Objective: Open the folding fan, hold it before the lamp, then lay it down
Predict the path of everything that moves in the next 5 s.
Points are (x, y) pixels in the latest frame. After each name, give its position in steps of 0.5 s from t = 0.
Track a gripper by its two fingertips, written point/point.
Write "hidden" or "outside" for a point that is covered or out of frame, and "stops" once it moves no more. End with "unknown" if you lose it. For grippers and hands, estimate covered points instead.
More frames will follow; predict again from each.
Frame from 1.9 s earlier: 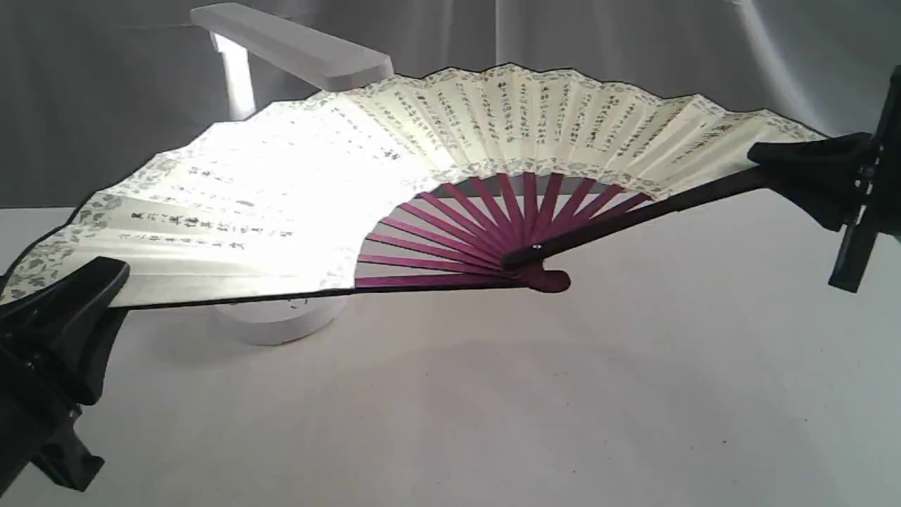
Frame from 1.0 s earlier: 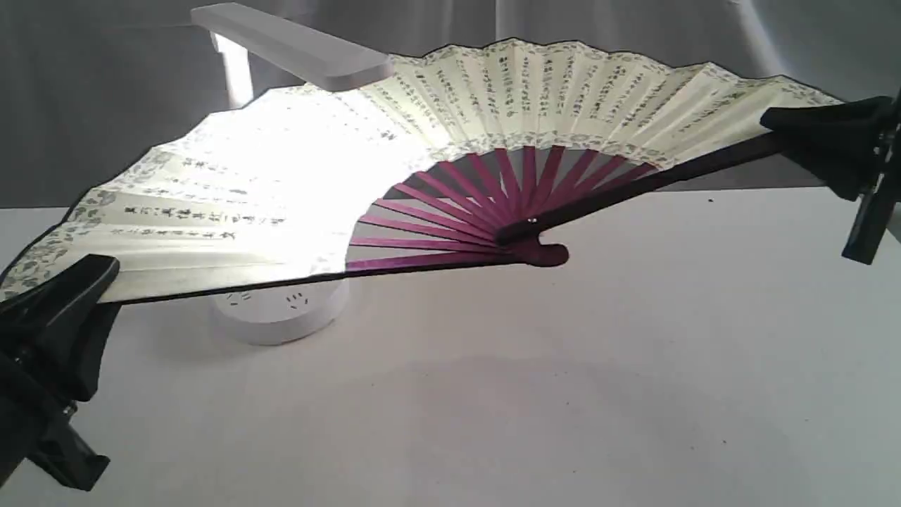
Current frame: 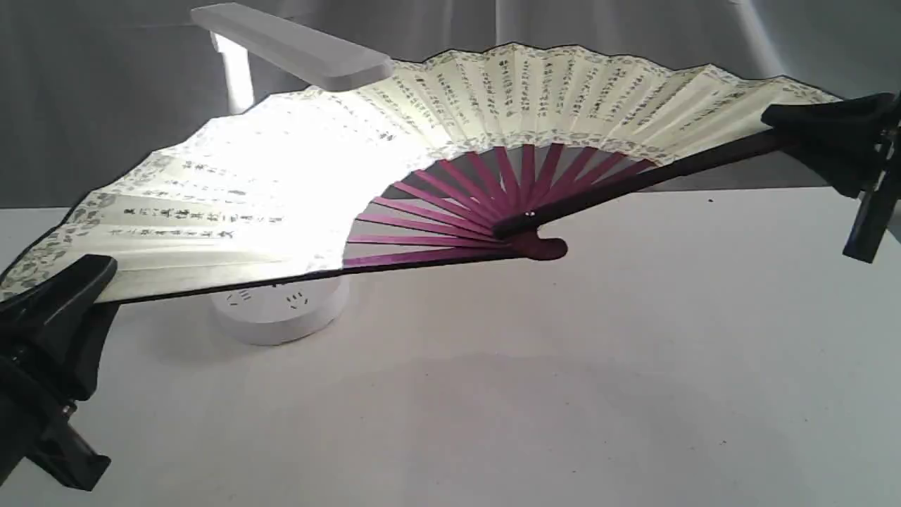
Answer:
paper folding fan: (410, 177) (410, 177) (410, 177) (434, 210) (474, 224) (524, 252) (560, 279) (574, 304) (584, 313) (594, 323) (597, 334)
robot's left gripper: (101, 265)/(99, 262) (101, 265)/(99, 262) (99, 264)/(97, 261) (123, 298)/(121, 295) (168, 281)/(167, 279) (236, 289)/(236, 287) (291, 304)/(291, 303) (316, 327)/(316, 325) (323, 332)/(323, 325) (334, 352)/(334, 344) (347, 379)/(347, 370)
robot's right gripper: (771, 120)/(769, 129) (771, 120)/(769, 129) (771, 120)/(769, 129) (768, 143)/(766, 152) (798, 182)/(797, 191) (811, 226)/(811, 234) (826, 258)/(827, 268) (819, 306)/(821, 316) (819, 318)/(826, 344) (849, 303)/(861, 361) (847, 289)/(853, 349)

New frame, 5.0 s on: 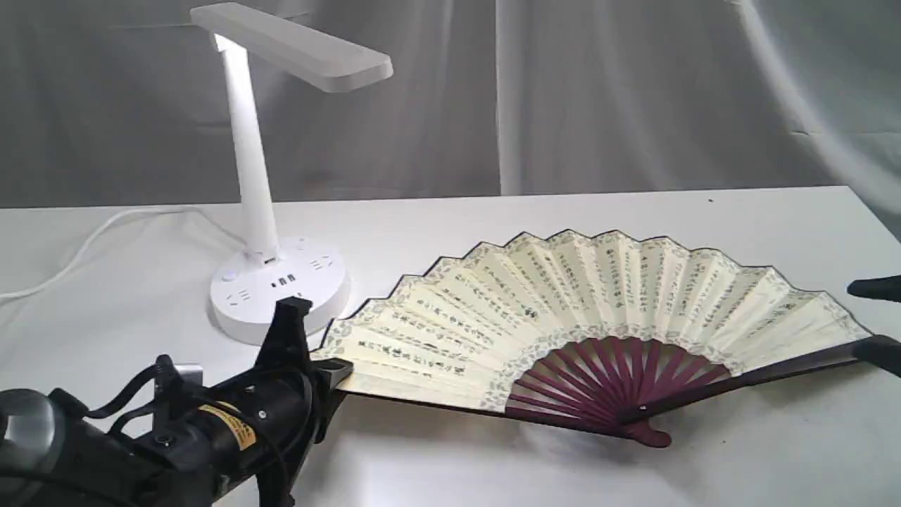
paper folding fan: (597, 334) (587, 343) (581, 344) stops
robot's left gripper: (347, 379)/(347, 370) (341, 408)/(350, 344) (288, 421)/(317, 362) (220, 434)/(269, 380) (130, 411)/(200, 379) (107, 345)/(178, 341) (56, 333)/(68, 331) (40, 339)/(40, 339) (26, 367)/(26, 367) (17, 385)/(17, 385) (19, 383)/(20, 383)
robot's right gripper: (847, 289)/(853, 349) (845, 279)/(848, 338) (856, 251)/(858, 307) (792, 249)/(801, 302) (689, 313)/(720, 347) (762, 338)/(822, 339) (798, 367)/(839, 367) (850, 385)/(850, 385) (874, 415)/(874, 415) (899, 373)/(899, 373) outside

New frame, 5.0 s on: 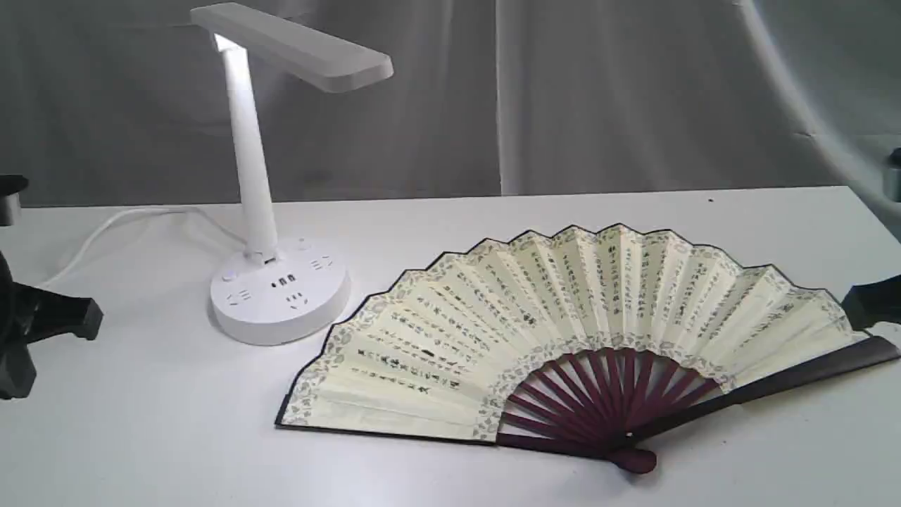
robot's left gripper: (19, 383)/(20, 383) outside outside outside outside outside outside outside outside outside outside

